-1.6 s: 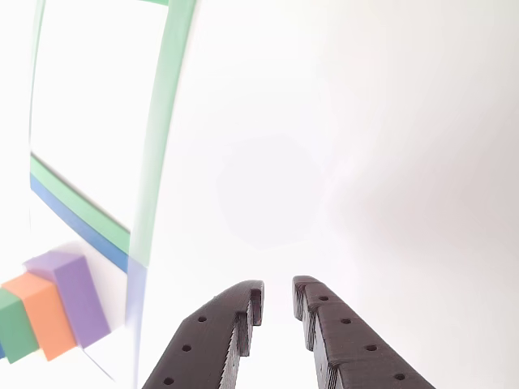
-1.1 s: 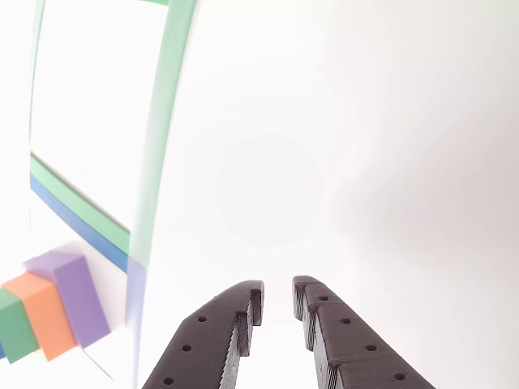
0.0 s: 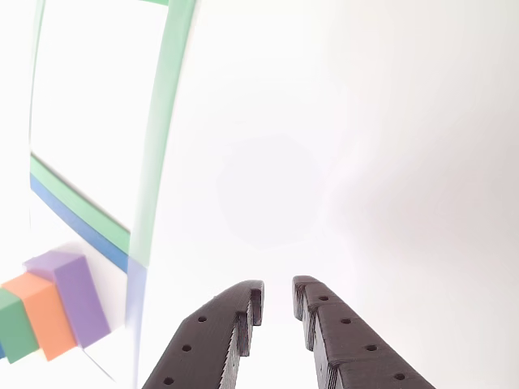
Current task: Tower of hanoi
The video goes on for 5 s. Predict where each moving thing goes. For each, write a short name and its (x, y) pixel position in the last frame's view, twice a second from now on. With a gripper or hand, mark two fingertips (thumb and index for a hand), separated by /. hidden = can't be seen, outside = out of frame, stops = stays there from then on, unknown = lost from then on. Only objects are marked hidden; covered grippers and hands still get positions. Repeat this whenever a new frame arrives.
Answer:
human hand: outside outside outside outside outside outside outside (6, 258)/(30, 371) (24, 229)/(68, 365) (40, 238)/(79, 364) (43, 244)/(81, 357)

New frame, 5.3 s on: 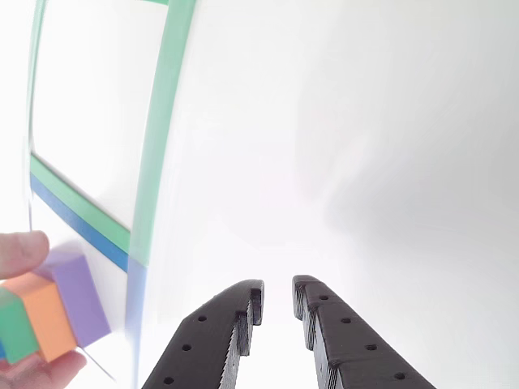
green block: (11, 324) (11, 323) (11, 326) (1, 345) hidden hidden hidden hidden hidden hidden hidden
orange block: (40, 315) (39, 314) (39, 317) (19, 332) hidden hidden hidden hidden hidden hidden hidden
purple block: (69, 298) (68, 297) (68, 300) (49, 314) hidden hidden hidden hidden hidden hidden hidden
human hand: (43, 243)/(81, 357) (45, 237)/(82, 350) (53, 244)/(78, 351) (36, 257)/(55, 366) outside outside outside outside outside outside outside

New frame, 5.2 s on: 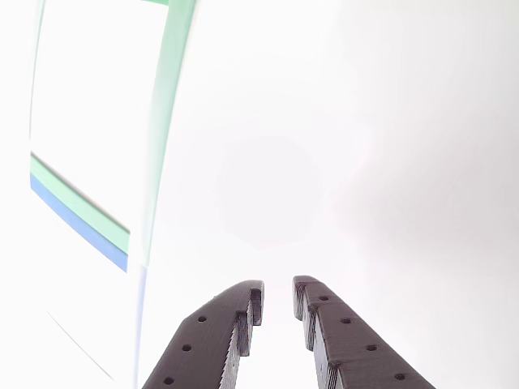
blue cube: hidden hidden hidden hidden hidden hidden hidden hidden (516, 83) (478, 102) (407, 137)
green block: hidden hidden hidden hidden hidden hidden hidden hidden (516, 122) (478, 136) (407, 164)
orange block: hidden hidden hidden hidden hidden hidden hidden hidden (516, 154) (477, 165) (405, 186)
purple block: hidden hidden hidden hidden hidden hidden hidden hidden (515, 180) (475, 188) (401, 202)

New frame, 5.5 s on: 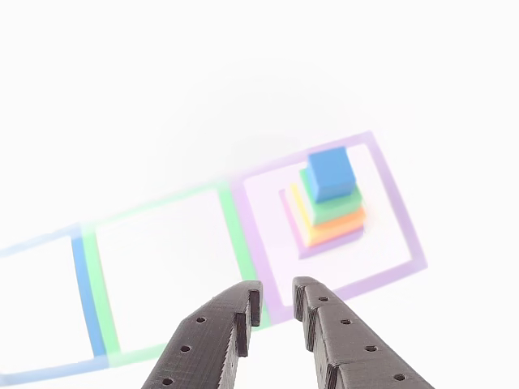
blue cube: (331, 173) (280, 185) (230, 197) (174, 254) (161, 288) (183, 302) (216, 277) (234, 287) (249, 291) (253, 288) (253, 287)
green block: (331, 193) (283, 205) (236, 217) (186, 275) (175, 316) (197, 337) (227, 320) (243, 331) (262, 336) (278, 322) (290, 289)
orange block: (328, 208) (283, 221) (238, 233) (194, 294) (186, 341) (206, 365) (234, 349) (248, 362) (265, 369) (281, 353) (292, 313)
purple block: (322, 218) (280, 230) (238, 242) (196, 306) (190, 355) (208, 379) (234, 366) (242, 376) hidden hidden hidden
robot gripper: (259, 284)/(297, 280) (181, 286)/(297, 280) (102, 288)/(297, 280) (85, 289)/(297, 280) (68, 292)/(297, 280) (64, 293)/(297, 280) (64, 293)/(297, 280) (76, 291)/(297, 280) (134, 285)/(297, 280) (194, 282)/(299, 280) (199, 282)/(299, 280)

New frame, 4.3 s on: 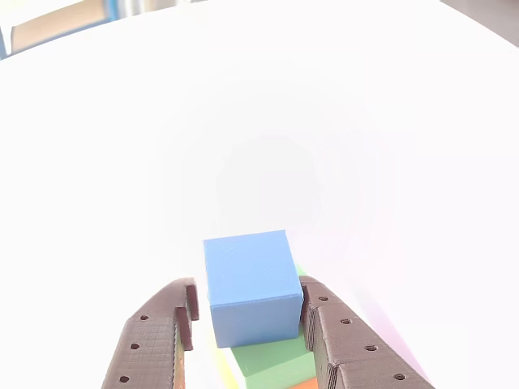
green block: (273, 336) (285, 302) (297, 268) (306, 213) (335, 142) (369, 132) (413, 168) (482, 206) (515, 206) hidden hidden
orange block: (277, 370) (288, 329) (299, 288) (307, 227) (334, 156) (366, 146) (409, 186) (475, 233) (509, 240) hidden hidden
purple block: hidden hidden hidden (305, 236) (330, 165) (361, 157) (401, 198) (464, 253) (498, 266) (506, 267) (513, 273)
robot gripper: (192, 282)/(298, 280) (197, 282)/(299, 280) (201, 282)/(300, 280) stops

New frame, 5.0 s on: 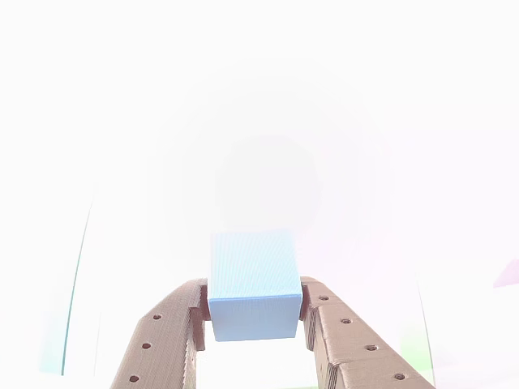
blue cube: (254, 285) (254, 285) (253, 285) (208, 321) (195, 326) (178, 178) (151, 142) (96, 197) (42, 299) hidden hidden
green block: hidden hidden hidden hidden (506, 246) (411, 110) (318, 69) (246, 99) (193, 165) (127, 224) (156, 251)
orange block: hidden hidden hidden hidden (494, 277) (406, 131) (319, 86) (251, 113) (206, 183) (151, 251) (177, 283)
purple block: (513, 273) (517, 305) hidden hidden (480, 299) (400, 147) (318, 98) (254, 124) (212, 194) (163, 267) (187, 302)
robot gripper: (205, 282)/(300, 280) (205, 282)/(300, 280) (204, 282)/(299, 280) (139, 286)/(298, 280) (119, 286)/(298, 280) (228, 285)/(298, 280) (254, 285)/(298, 280) (152, 283)/(298, 280) (56, 293)/(298, 280) (13, 310)/(297, 280) (10, 311)/(297, 280)

